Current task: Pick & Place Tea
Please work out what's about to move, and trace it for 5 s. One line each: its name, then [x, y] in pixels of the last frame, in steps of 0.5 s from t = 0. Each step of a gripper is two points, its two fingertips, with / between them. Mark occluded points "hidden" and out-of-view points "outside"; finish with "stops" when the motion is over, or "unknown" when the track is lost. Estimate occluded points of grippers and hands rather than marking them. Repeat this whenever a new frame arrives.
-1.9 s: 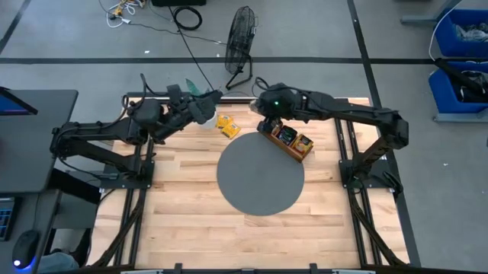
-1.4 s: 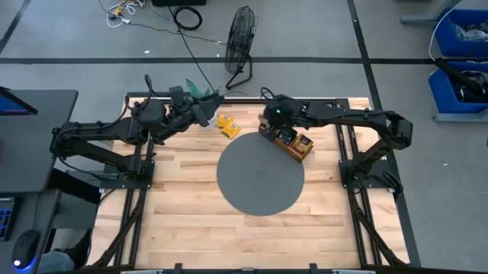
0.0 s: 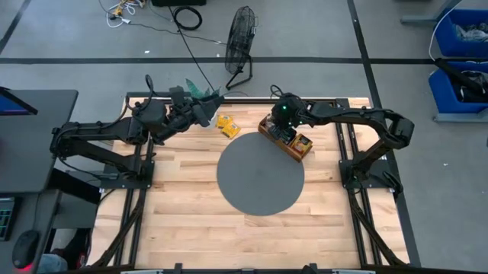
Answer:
robot's left gripper: [219, 95]/[224, 97] [218, 94]/[224, 96] [218, 97]/[225, 100] [232, 124]/[237, 137] [232, 136]/[228, 148] [236, 131]/[230, 140] [231, 133]/[225, 141] [231, 135]/[224, 142] [229, 139]/[227, 141] [227, 138]/[227, 138] [228, 134]/[228, 134]
robot's right gripper: [273, 123]/[273, 123] [276, 129]/[276, 129] [272, 127]/[276, 123] [278, 120]/[281, 111] [292, 129]/[294, 120] [292, 141]/[292, 132] [292, 144]/[291, 135] [292, 145]/[291, 136] [291, 145]/[291, 135] stops

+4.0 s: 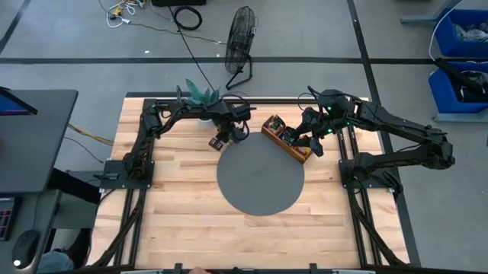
yellow tea packet: hidden hidden hidden hidden hidden hidden [251, 149] [254, 147] [263, 132] [274, 107] [277, 105]
robot's left gripper: [229, 139]/[227, 141] [227, 138]/[227, 138] [228, 134]/[228, 134] [241, 134]/[241, 134] [249, 142]/[249, 142] [250, 146]/[250, 146] [251, 149]/[251, 149] [254, 144]/[254, 146] [248, 119]/[248, 127] [260, 100]/[261, 113] [268, 99]/[269, 112]
robot's right gripper: [291, 145]/[291, 135] [291, 144]/[290, 135] [290, 141]/[290, 133] [282, 141]/[282, 132] [261, 144]/[261, 134] [257, 154]/[257, 143] [256, 152]/[256, 148] [259, 149]/[259, 149] [268, 135]/[268, 135] [280, 109]/[280, 109] [282, 107]/[282, 107]

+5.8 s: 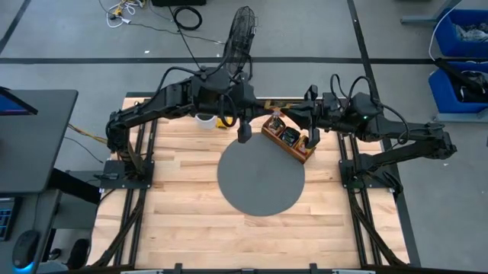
yellow tea packet: [278, 105] [272, 112] [270, 114] [277, 111] [298, 104] [300, 131] [303, 143] [304, 145] stops
robot's left gripper: [273, 109]/[273, 109] [266, 115]/[266, 116] [265, 117]/[265, 117] [263, 117]/[263, 119] [252, 115]/[253, 122] [252, 115]/[253, 121] [252, 115]/[253, 121] [253, 115]/[254, 121] [253, 115]/[254, 121] [251, 116]/[252, 122] [231, 138]/[228, 143]
robot's right gripper: [281, 109]/[281, 109] [284, 115]/[285, 102] [266, 115]/[267, 103] [265, 110]/[265, 110] [297, 90]/[297, 90] [298, 129]/[298, 129] [300, 142]/[300, 142] [302, 143]/[302, 143] [301, 143]/[304, 140] [295, 130]/[300, 124] [292, 124]/[297, 118]

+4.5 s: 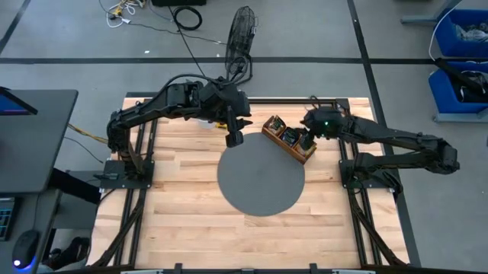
robot's left gripper: [251, 116]/[252, 122] [231, 138]/[228, 143] [237, 134]/[235, 139] [239, 122]/[238, 125] [241, 121]/[241, 122] [228, 130]/[228, 130] [232, 131]/[232, 132] [230, 128]/[230, 129] [229, 130]/[228, 134] [231, 124]/[226, 135] [230, 123]/[223, 132]
robot's right gripper: [295, 130]/[300, 124] [292, 124]/[297, 118] [289, 130]/[293, 124] [289, 133]/[292, 127] [288, 134]/[290, 127] [286, 130]/[289, 123] [283, 131]/[286, 124] stops

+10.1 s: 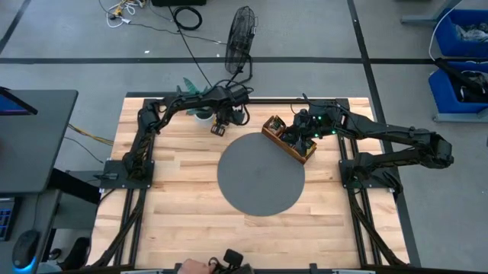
yellow tea packet: [223, 125] hidden hidden hidden [223, 126] [223, 129] [223, 135] [223, 139] hidden hidden hidden
robot's left gripper: [226, 123]/[226, 123] [225, 127]/[225, 127] [226, 131]/[226, 131] [233, 126]/[233, 126] [225, 122]/[225, 122] [218, 136]/[218, 136] [224, 137]/[224, 138] [216, 136]/[214, 145] [225, 138]/[224, 146] [221, 141]/[219, 149] [219, 140]/[216, 150]
robot's right gripper: [281, 140]/[282, 132] [281, 140]/[282, 132] [281, 140]/[283, 133] [281, 140]/[283, 133] [281, 141]/[282, 134] [279, 144]/[280, 137] [278, 144]/[279, 137] [278, 150]/[278, 142] stops

